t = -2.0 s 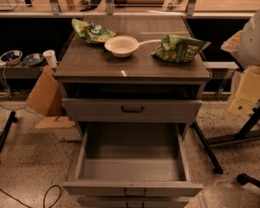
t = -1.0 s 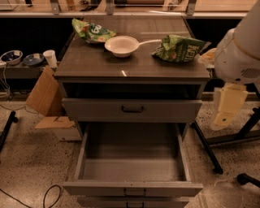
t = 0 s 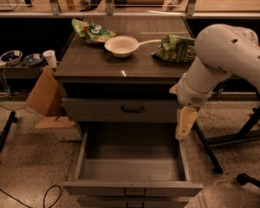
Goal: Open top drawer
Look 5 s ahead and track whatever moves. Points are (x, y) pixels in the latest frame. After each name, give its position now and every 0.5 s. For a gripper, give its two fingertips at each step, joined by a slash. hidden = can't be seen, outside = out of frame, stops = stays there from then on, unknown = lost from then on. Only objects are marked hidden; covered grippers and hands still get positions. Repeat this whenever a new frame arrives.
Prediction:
grey top drawer with black handle: (132, 99) (132, 99) (132, 99) (132, 99) (132, 99) (132, 99) (132, 99) (132, 99) (132, 102) (132, 106) (132, 111)
robot gripper with yellow fingers: (179, 138)/(170, 91) (171, 136)/(167, 93) (162, 134)/(164, 95) (156, 132)/(161, 96) (152, 128)/(158, 95) (149, 126)/(153, 94) (147, 129)/(151, 98) (148, 134)/(152, 101) (154, 140)/(155, 104) (164, 150)/(161, 110) (174, 161)/(165, 117)

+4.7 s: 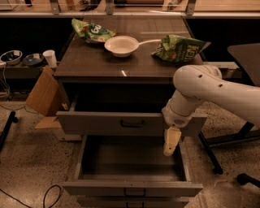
grey top drawer with black handle: (132, 108) (132, 112) (132, 115) (132, 116) stops
robot gripper with yellow fingers: (167, 154)/(162, 112) (177, 164)/(166, 119) (182, 158)/(170, 111) (179, 144)/(171, 93) (167, 133)/(162, 84) (159, 132)/(157, 88) (154, 125)/(154, 98) (151, 117)/(151, 108) (151, 117)/(148, 112) (153, 125)/(149, 121) (156, 131)/(152, 127)

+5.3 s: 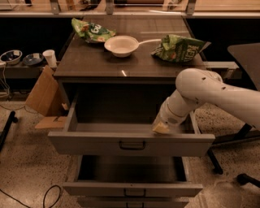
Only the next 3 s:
grey top drawer with black handle: (132, 119) (132, 122) (132, 124) (132, 125) stops
robot gripper with yellow fingers: (158, 133)/(154, 129) (160, 137)/(156, 133) (162, 140)/(157, 136) (162, 142)/(157, 139) (168, 136)/(162, 132) (172, 124)/(166, 120) (171, 110)/(165, 106)

